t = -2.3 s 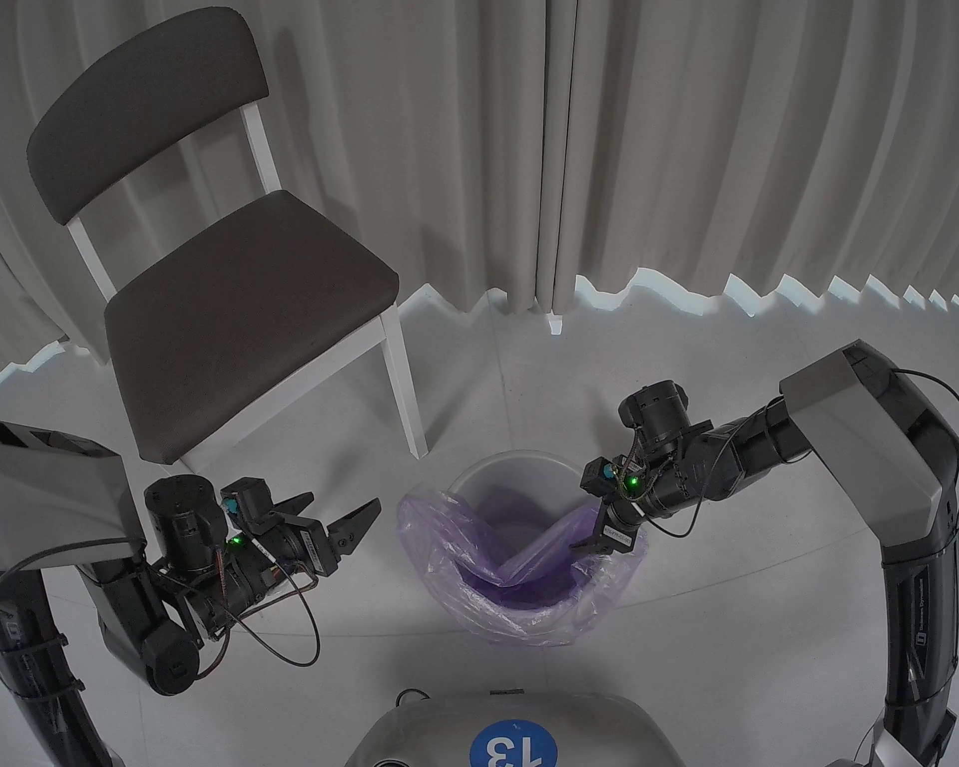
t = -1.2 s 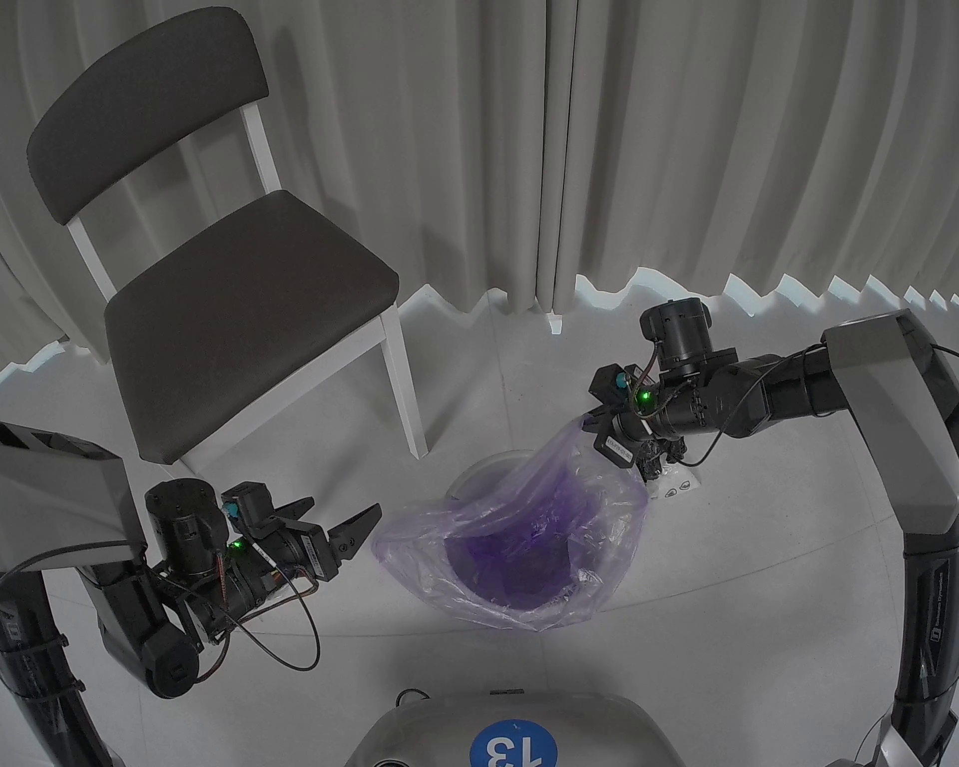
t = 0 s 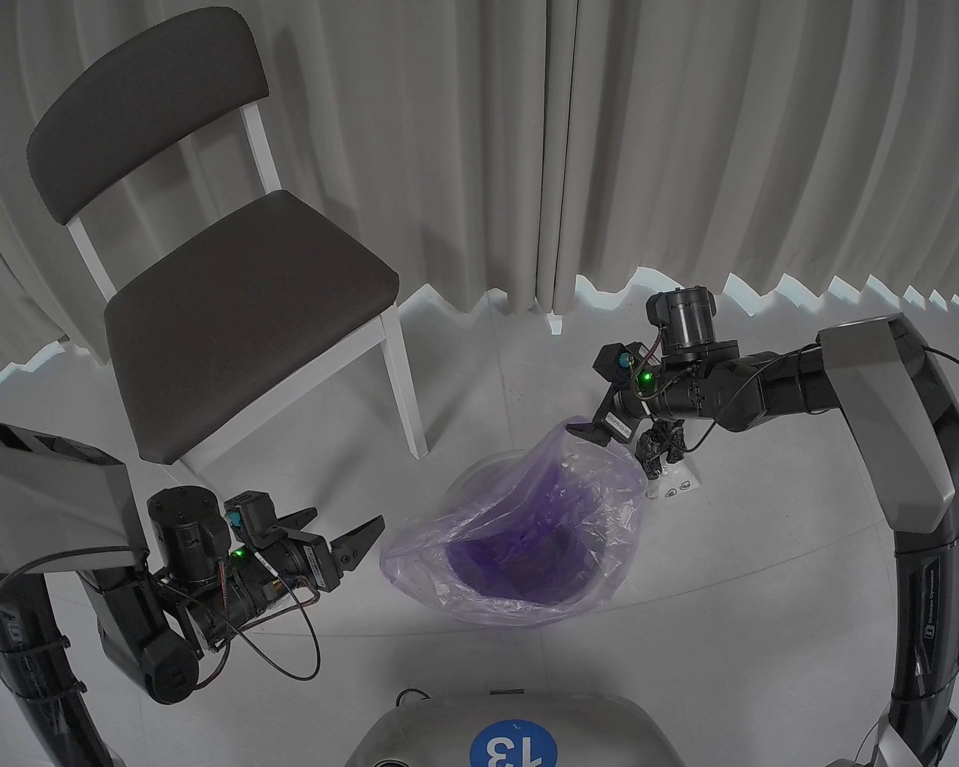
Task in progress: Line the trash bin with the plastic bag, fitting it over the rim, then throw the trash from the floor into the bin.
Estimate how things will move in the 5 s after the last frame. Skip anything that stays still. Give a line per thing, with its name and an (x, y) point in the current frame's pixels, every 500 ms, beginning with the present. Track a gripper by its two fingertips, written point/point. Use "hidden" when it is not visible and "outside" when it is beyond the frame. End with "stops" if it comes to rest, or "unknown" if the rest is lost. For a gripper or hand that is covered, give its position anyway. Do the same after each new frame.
purple plastic bag: (527, 536) (529, 547) (531, 558) (532, 562) (532, 562) (532, 562) (529, 561) (521, 552) (514, 544) stops
gray trash bin: (521, 532) (521, 541) (521, 549) stops
robot's left gripper: (318, 515)/(383, 527) (331, 517)/(396, 529) (360, 547)/(429, 573) (408, 550)/(478, 594) (459, 524)/(534, 563) (461, 536)/(530, 582) (466, 526)/(529, 574) (428, 468)/(489, 510) (400, 429)/(462, 464) (399, 443)/(463, 470) (386, 458)/(455, 482)
robot's right gripper: (570, 430)/(603, 369) (593, 446)/(627, 386) (616, 472)/(655, 413) (611, 497)/(665, 454) (611, 505)/(668, 462) (614, 521)/(669, 481) (618, 517)/(672, 479) (624, 510)/(677, 473) (626, 506)/(679, 470) (615, 499)/(668, 471) (607, 496)/(658, 473)

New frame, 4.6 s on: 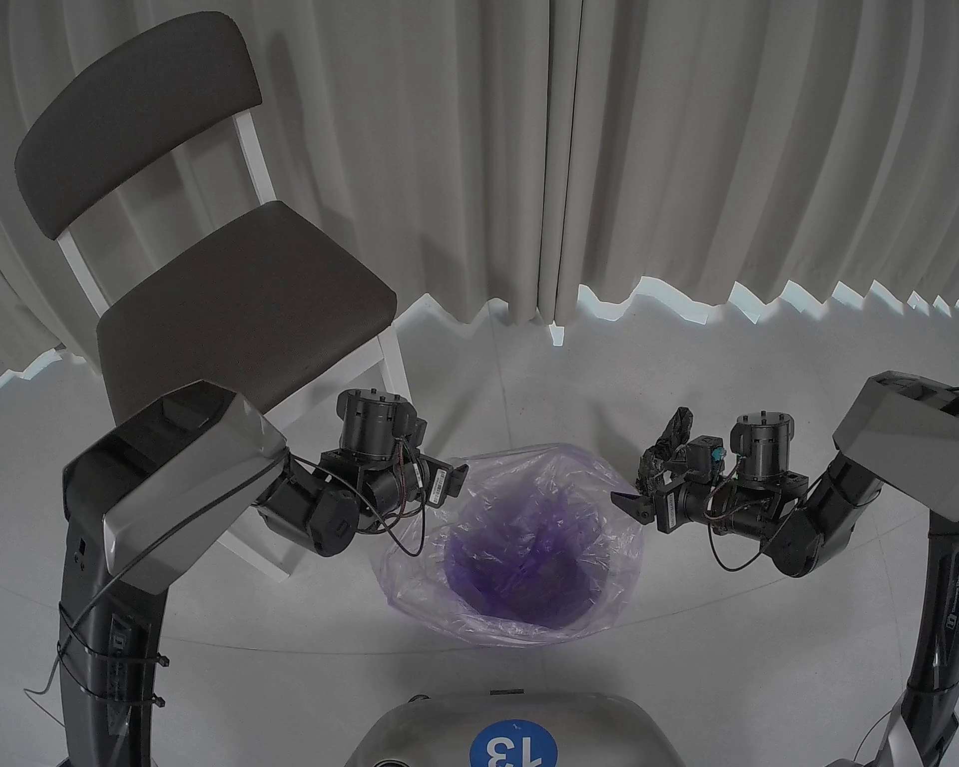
purple plastic bag: (512, 542) (513, 543) (514, 543) (512, 543) (507, 547) (509, 564) (511, 575) (511, 577) (510, 553) (510, 535) (511, 526)
gray trash bin: (521, 553) (521, 553) (521, 553) (521, 553) (521, 553) (521, 555) (524, 561) (524, 562) (523, 538) (522, 520) (520, 509)
robot's left gripper: (400, 445)/(464, 472) (380, 468)/(450, 492) (374, 473)/(444, 495) (379, 470)/(446, 490) (379, 465)/(442, 483) (381, 492)/(442, 508) (383, 510)/(443, 523) (369, 501)/(431, 512) (351, 495)/(417, 503) (348, 522)/(415, 532) (365, 539)/(427, 550)
robot's right gripper: (613, 498)/(665, 471) (606, 496)/(657, 474) (598, 479)/(648, 469) (599, 481)/(648, 474) (596, 493)/(644, 485) (594, 507)/(642, 499) (596, 528)/(644, 521) (611, 509)/(659, 504) (639, 477)/(687, 473) (641, 503)/(691, 488) (637, 513)/(687, 496)

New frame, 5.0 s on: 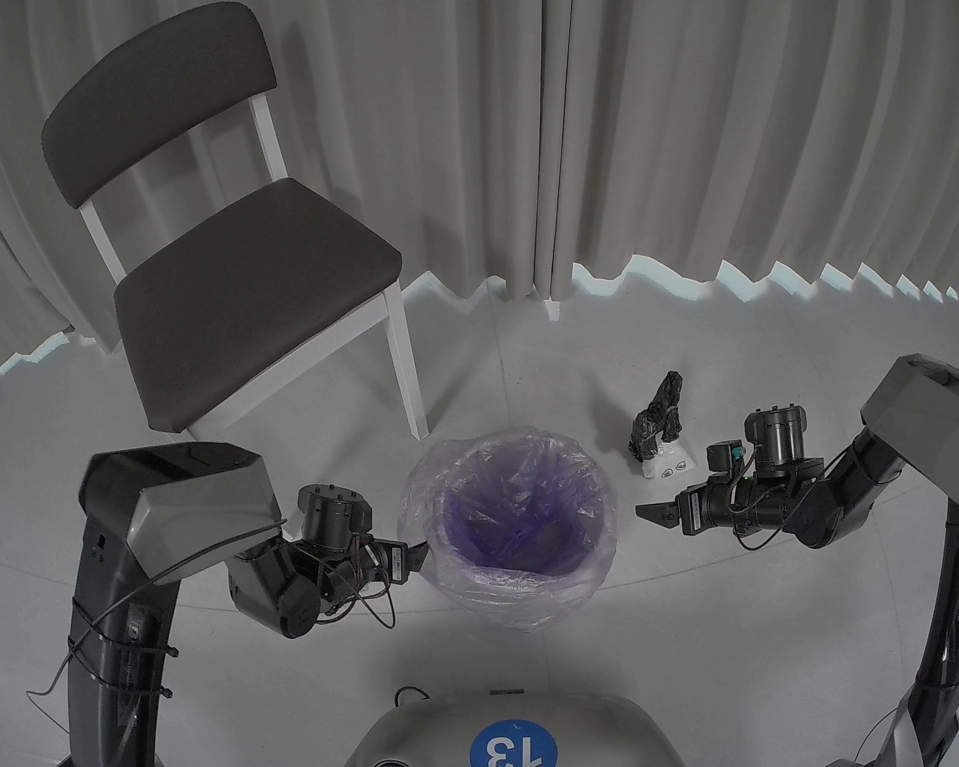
robot's left gripper: (365, 539)/(427, 550) (382, 542)/(442, 553) (361, 536)/(423, 545) (356, 535)/(417, 544) (361, 538)/(423, 548) (370, 530)/(431, 541) (372, 527)/(432, 542) (374, 530)/(434, 544) (378, 531)/(438, 544) (376, 530)/(437, 541) (378, 525)/(440, 535)
robot's right gripper: (637, 513)/(687, 496) (629, 526)/(678, 507) (614, 541)/(664, 519) (606, 565)/(654, 542) (597, 563)/(645, 541) (592, 559)/(638, 538) (599, 536)/(644, 517) (617, 517)/(661, 499) (618, 524)/(662, 507) (625, 516)/(667, 503) (599, 514)/(642, 501)

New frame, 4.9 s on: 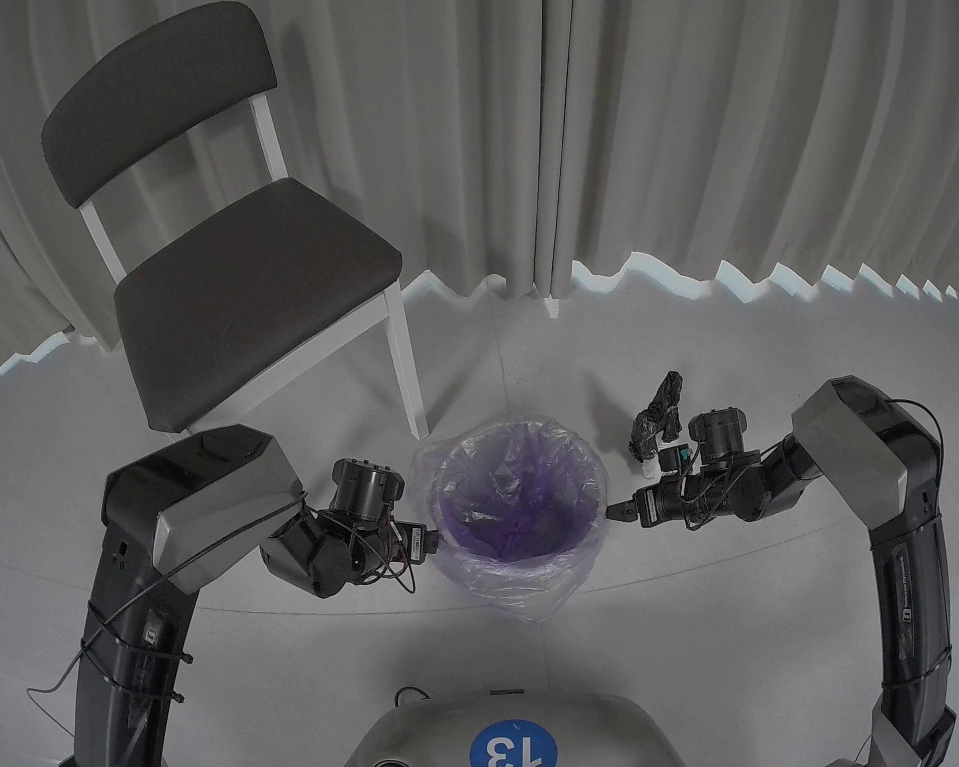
robot's left gripper: (376, 527)/(438, 537) (382, 521)/(444, 531) (387, 530)/(448, 540) (398, 534)/(458, 544) (389, 540)/(452, 548) (377, 533)/(442, 540) (365, 536)/(432, 543) (365, 532)/(433, 539) (368, 535)/(437, 542) stops
robot's right gripper: (601, 514)/(643, 502) (594, 514)/(636, 503) (592, 513)/(634, 502) (591, 521)/(632, 511) (618, 518)/(659, 511) (617, 505)/(662, 494) (553, 562)/(607, 547) (536, 588)/(590, 568) (529, 589)/(583, 569) (545, 584)/(561, 578) (577, 579)/(579, 578)

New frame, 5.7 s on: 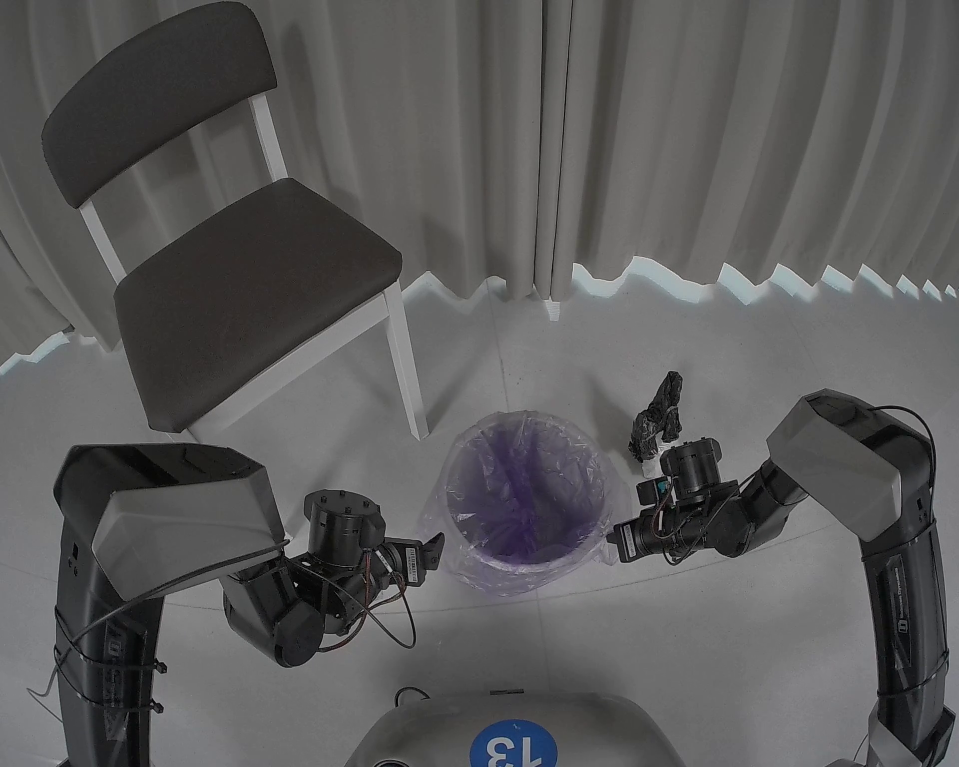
robot's left gripper: (372, 533)/(441, 542) (374, 534)/(443, 542) (374, 532)/(443, 540) (374, 531)/(443, 539) (375, 528)/(444, 536) (378, 532)/(448, 541) (380, 532)/(451, 542) (381, 536)/(451, 546) (373, 547)/(441, 555) (373, 555)/(440, 564) (372, 560)/(439, 568)
robot's right gripper: (610, 540)/(612, 539) (612, 531)/(614, 530) (597, 549)/(640, 531) (629, 525)/(670, 509) (619, 507)/(660, 496) (603, 509)/(645, 501) (592, 503)/(632, 496) (595, 521)/(636, 514) (631, 485)/(668, 491) (626, 461)/(661, 473) (600, 499)/(639, 500)

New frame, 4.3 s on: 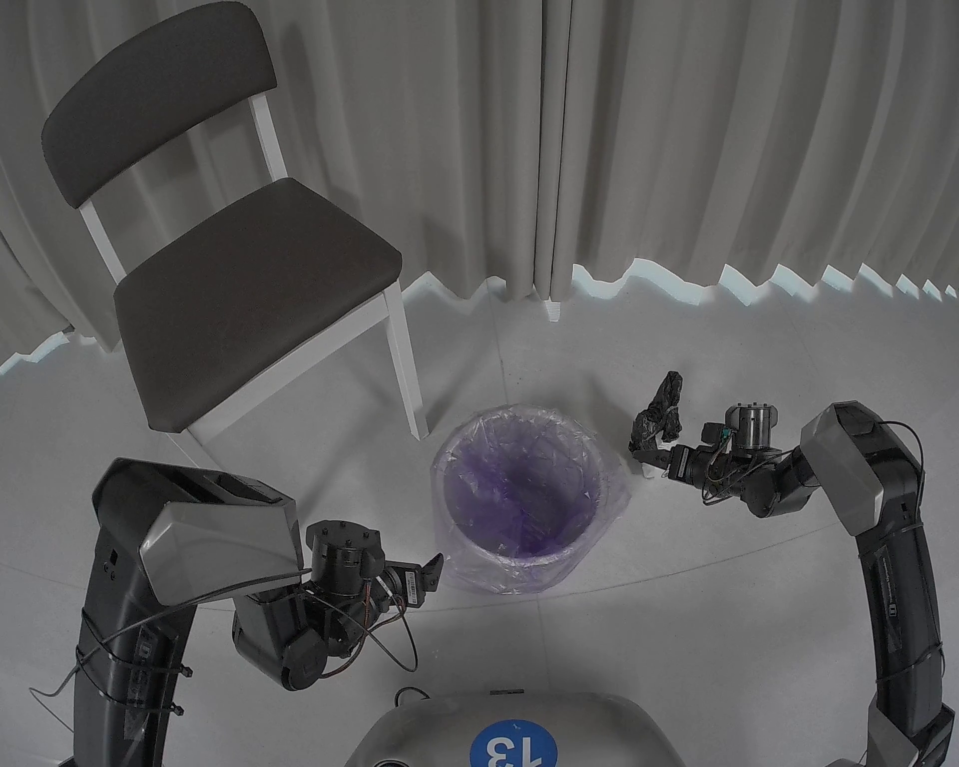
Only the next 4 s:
robot's left gripper: (373, 552)/(440, 561) (371, 557)/(438, 565) (373, 561)/(440, 570) (373, 562)/(440, 571) (377, 562)/(443, 572) (397, 547)/(461, 556) (388, 536)/(450, 546) (373, 552)/(438, 565) (337, 497)/(413, 515)
robot's right gripper: (633, 458)/(668, 471) (612, 488)/(650, 491) (588, 505)/(628, 504) (605, 511)/(648, 510) (626, 475)/(667, 484) (627, 459)/(667, 469) stops

